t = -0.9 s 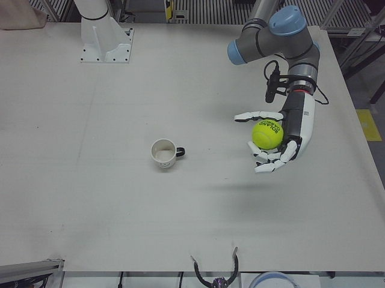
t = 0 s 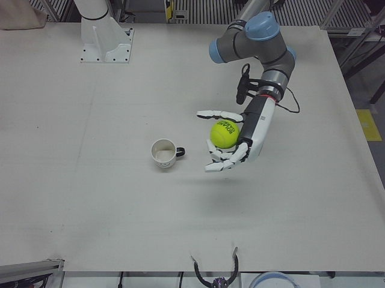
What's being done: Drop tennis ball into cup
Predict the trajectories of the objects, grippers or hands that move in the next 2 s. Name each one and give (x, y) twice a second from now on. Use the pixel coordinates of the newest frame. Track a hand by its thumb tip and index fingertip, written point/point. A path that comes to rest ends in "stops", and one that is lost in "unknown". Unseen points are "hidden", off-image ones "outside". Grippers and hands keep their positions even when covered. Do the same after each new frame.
yellow tennis ball: (225, 134) (201, 140) (178, 145) (160, 150) (164, 152)
white five-fingered robot hand: (197, 113)/(205, 169) (177, 118)/(182, 171) (157, 122)/(158, 173) (142, 125)/(140, 175) (144, 124)/(141, 177)

